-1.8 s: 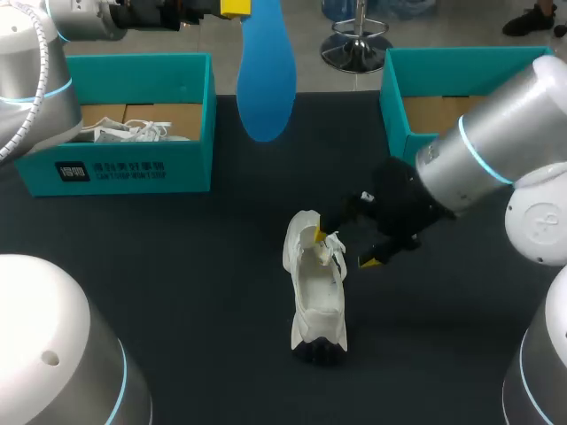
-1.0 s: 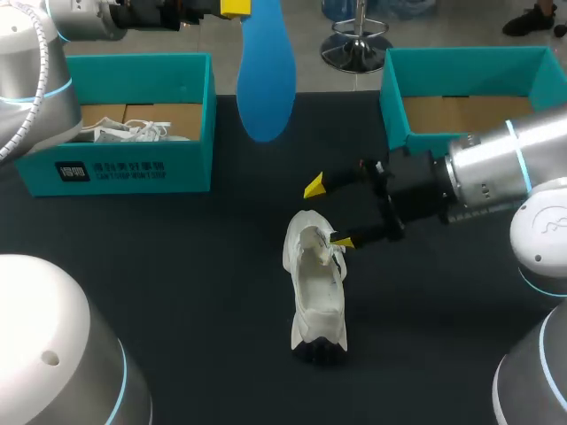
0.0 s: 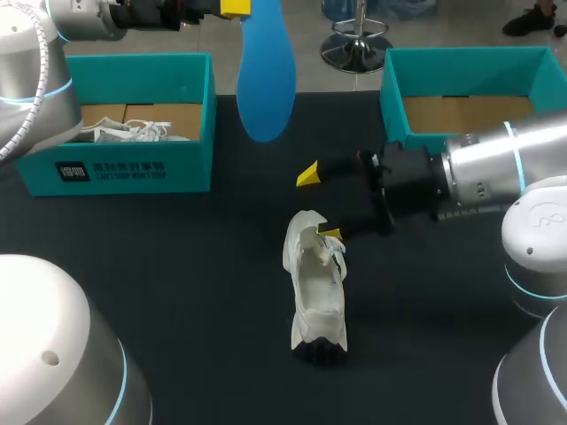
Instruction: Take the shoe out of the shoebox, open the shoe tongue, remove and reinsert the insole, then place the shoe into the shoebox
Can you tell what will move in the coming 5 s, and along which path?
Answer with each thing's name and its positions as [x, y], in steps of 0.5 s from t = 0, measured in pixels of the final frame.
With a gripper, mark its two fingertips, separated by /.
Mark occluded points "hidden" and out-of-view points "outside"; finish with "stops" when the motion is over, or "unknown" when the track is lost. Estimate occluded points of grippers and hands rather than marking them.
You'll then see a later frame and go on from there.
blue and black insole: [265, 58] [265, 58] [265, 58] [265, 58] [255, 62] [205, 81] [204, 116] [214, 139] [215, 144] [214, 145] [214, 155]
left gripper: [249, 8]/[250, 12] [249, 8]/[250, 12] [249, 8]/[250, 12] [249, 8]/[250, 12] [238, 15]/[239, 20] [185, 51]/[185, 56] [184, 104]/[183, 107] [194, 130]/[192, 134] [196, 134]/[195, 139] [194, 135]/[194, 140] [199, 148]/[195, 154]
right gripper: [298, 185]/[318, 232] [281, 156]/[299, 204] [274, 144]/[291, 192] stops

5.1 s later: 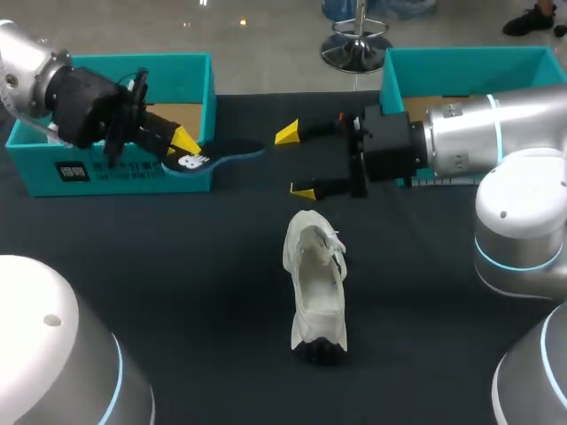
blue and black insole: [214, 158] [244, 172] [273, 186] [276, 184] [277, 179] [281, 173] [281, 178] [281, 180] [281, 181] [281, 181] [283, 189]
left gripper: [200, 151]/[196, 157] [229, 168]/[224, 174] [257, 185]/[252, 191] [260, 186]/[256, 191] [260, 188]/[255, 193] [257, 180]/[249, 194] [239, 155]/[223, 188] [214, 119]/[187, 161] [224, 104]/[189, 141] [242, 73]/[198, 102] [263, 76]/[209, 96]
right gripper: [276, 143]/[291, 191] [276, 143]/[291, 191] [276, 143]/[291, 191] [277, 146]/[290, 188] [280, 156]/[287, 179] [283, 164]/[285, 171] [283, 164]/[285, 171] [283, 164]/[285, 171] [283, 164]/[285, 171] [283, 164]/[285, 171] [283, 171]/[286, 178]

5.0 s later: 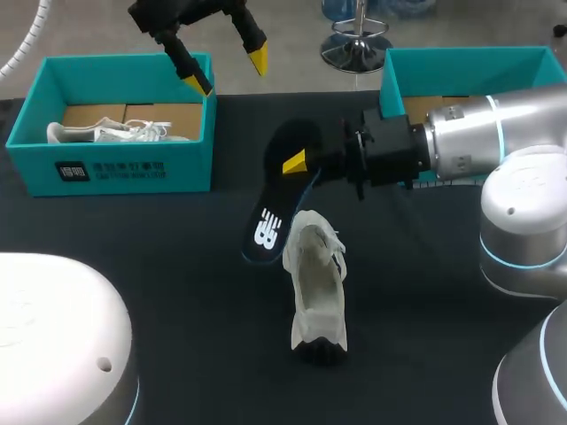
left gripper: [263, 76]/[209, 96] [266, 70]/[207, 85] [265, 66]/[202, 78] [256, 66]/[193, 80] [269, 70]/[206, 82] [270, 72]/[209, 85] [255, 74]/[199, 92] [225, 101]/[184, 130] [216, 120]/[191, 158] [210, 130]/[193, 168] [203, 145]/[195, 182]

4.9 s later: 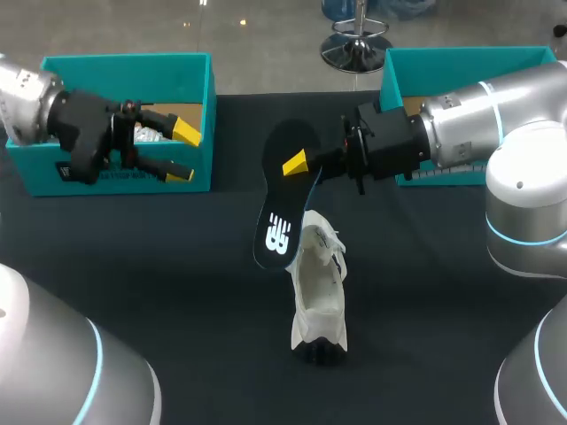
blue and black insole: [287, 193] [287, 193] [287, 193] [287, 193] [287, 193] [287, 194] [280, 196] [274, 197] [245, 197] [233, 203] [224, 211]
left gripper: [198, 143]/[190, 179] [219, 151]/[212, 195] [247, 143]/[245, 194] [267, 141]/[264, 193] [276, 155]/[271, 187] [279, 162]/[276, 174] [274, 163]/[271, 174] [268, 164]/[266, 174] [246, 166]/[241, 174] [235, 170]/[229, 179] [229, 176]/[222, 185]
right gripper: [283, 172]/[287, 179] [283, 172]/[287, 179] [283, 172]/[287, 179] [283, 172]/[287, 179] [283, 172]/[287, 179] [283, 172]/[287, 179] [283, 165]/[292, 185] [283, 158]/[298, 191] [314, 157]/[342, 192] [333, 152]/[374, 182] [361, 168]/[410, 180]

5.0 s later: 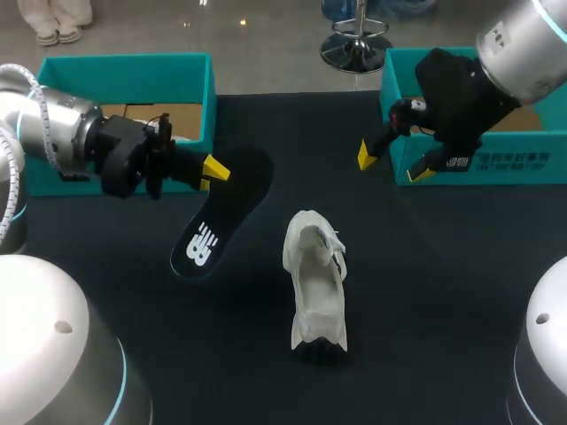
blue and black insole: [224, 211] [220, 214] [217, 219] [216, 225] [218, 232] [222, 247] [227, 261] [242, 297] [261, 300] [276, 303] [280, 302]
left gripper: [229, 176]/[222, 185] [224, 179]/[218, 188] [223, 184]/[216, 192] [224, 189]/[217, 196] [227, 198]/[220, 205] [233, 217]/[226, 224] [239, 236]/[231, 243] [257, 275]/[248, 280] [271, 281]/[262, 286] [282, 285]/[274, 290] [285, 284]/[277, 290]
right gripper: [361, 168]/[410, 180] [399, 169]/[451, 180] [433, 174]/[486, 183] [464, 180]/[514, 189] [472, 182]/[519, 191] stops

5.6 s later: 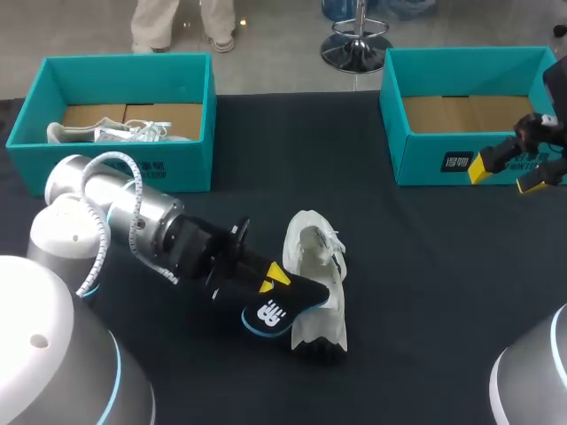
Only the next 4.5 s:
blue and black insole: [285, 301] [295, 305] [306, 310] [306, 312] [307, 306] [313, 305] stops
left gripper: [289, 283]/[281, 289] [296, 285]/[289, 291] [304, 287]/[297, 293] [304, 289]/[297, 295] [304, 283]/[298, 290] [308, 281]/[301, 289] [307, 280]/[301, 289] [309, 277]/[300, 292] [312, 274]/[299, 295] [314, 271]/[298, 297]

